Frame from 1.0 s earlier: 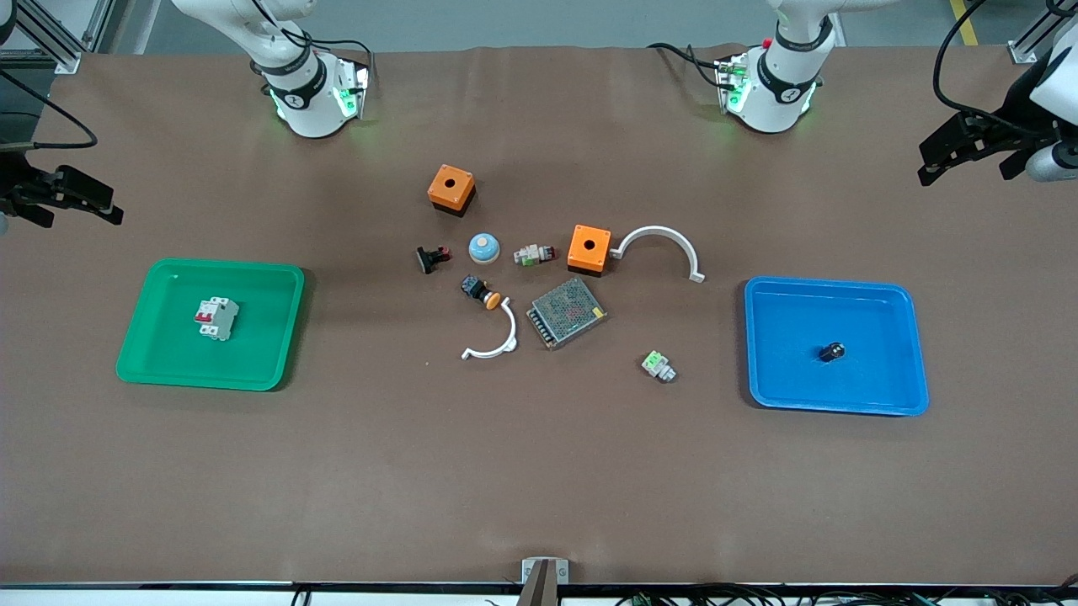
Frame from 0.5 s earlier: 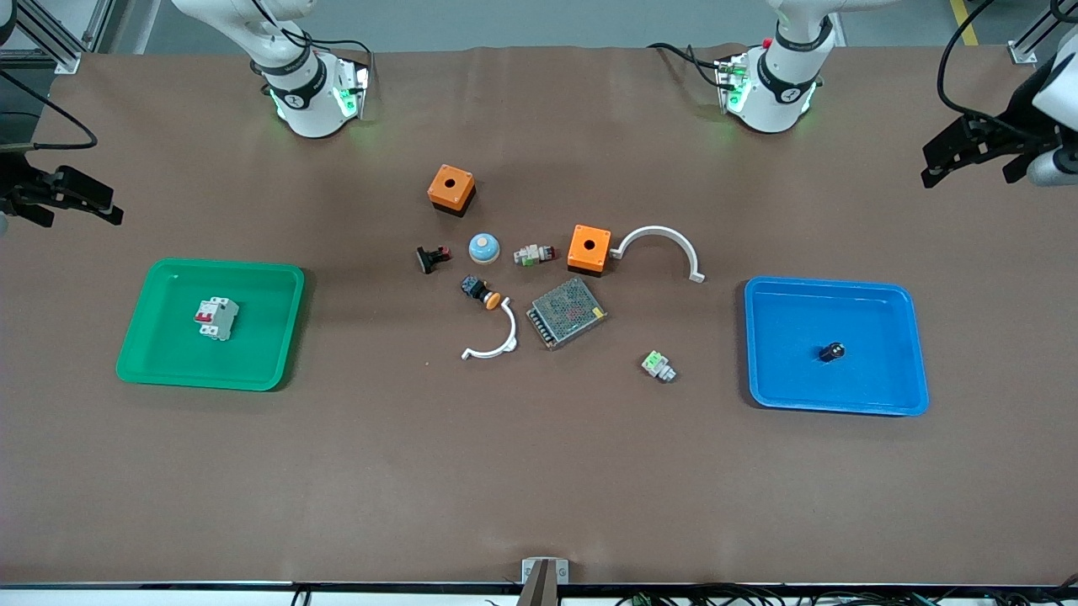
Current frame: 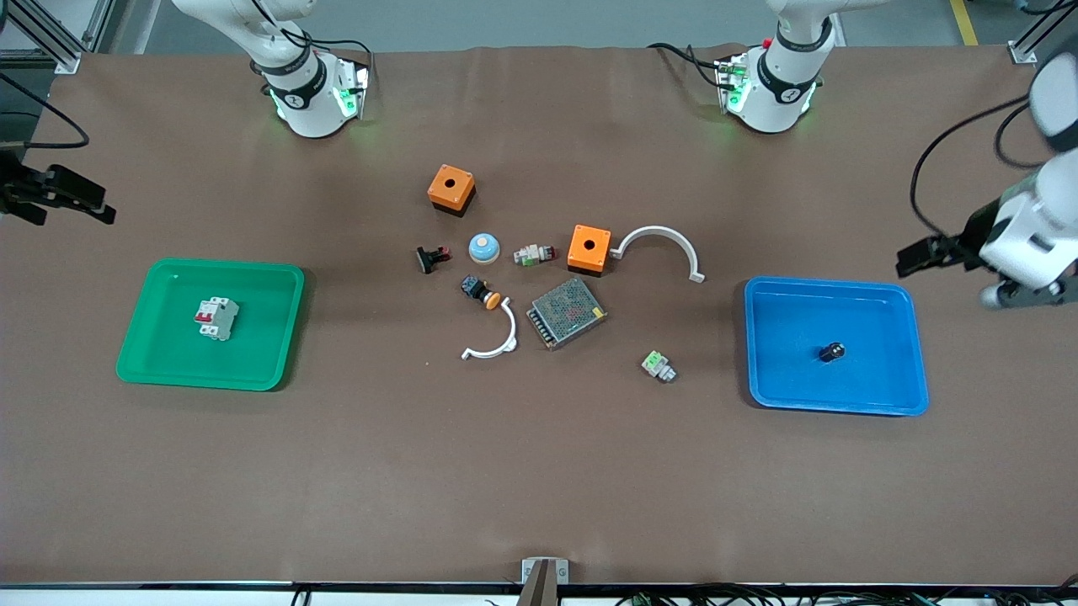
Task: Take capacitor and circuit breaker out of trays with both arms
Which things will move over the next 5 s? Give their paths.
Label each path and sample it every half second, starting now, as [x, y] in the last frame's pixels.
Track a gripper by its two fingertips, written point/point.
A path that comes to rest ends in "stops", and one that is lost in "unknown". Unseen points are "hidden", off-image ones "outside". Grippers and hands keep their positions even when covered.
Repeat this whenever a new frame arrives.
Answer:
white and red circuit breaker: [216, 318] [216, 318] [216, 318] [216, 318] [216, 318] [228, 322] [250, 330] [362, 333] [415, 335] [437, 334] [440, 331]
small black capacitor: [830, 352] [830, 352] [830, 352] [830, 352] [830, 352] [773, 337] [675, 311] [642, 297] stops
robot's left gripper: [901, 272]/[962, 265] [850, 330]/[897, 323] [832, 349]/[866, 344] [826, 351]/[854, 347] [830, 357]/[845, 355] [787, 346]/[803, 343] [676, 316]/[691, 310] [642, 301]/[656, 294] [644, 314]/[674, 299] [721, 351]/[769, 328] [834, 335]/[897, 315]
robot's right gripper: [46, 219]/[110, 218] [68, 282]/[123, 285] [129, 322]/[174, 329] [180, 320]/[220, 326] [199, 319]/[231, 324] [211, 317]/[228, 319] [247, 327]/[265, 329] [361, 328]/[380, 331] [413, 330]/[431, 332] [435, 327]/[452, 330] [421, 332]/[460, 341]

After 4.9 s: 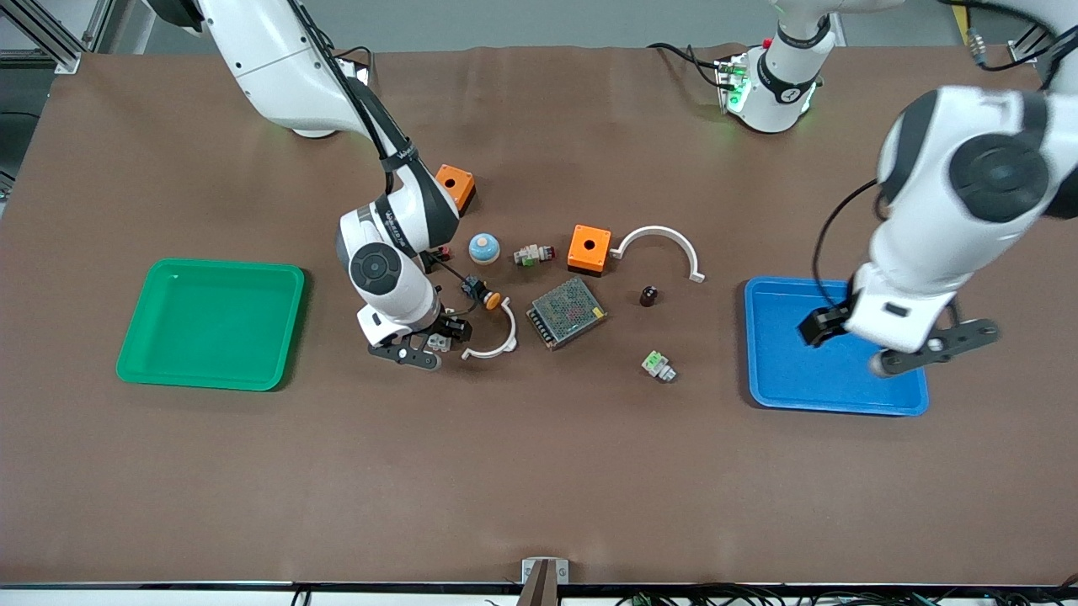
robot's left gripper: [818, 340]/[879, 319] [885, 312]/[957, 299] [950, 225]/[1026, 222] [911, 175]/[984, 175] stops
robot's right gripper: [425, 330]/[460, 338] [347, 354]/[396, 361] [211, 343]/[264, 346] [130, 309]/[186, 309] [57, 296]/[117, 301] [102, 296]/[161, 296] [97, 268]/[156, 268] [79, 237]/[141, 236] [69, 229]/[132, 228] [65, 236]/[128, 235] [58, 237]/[124, 237]

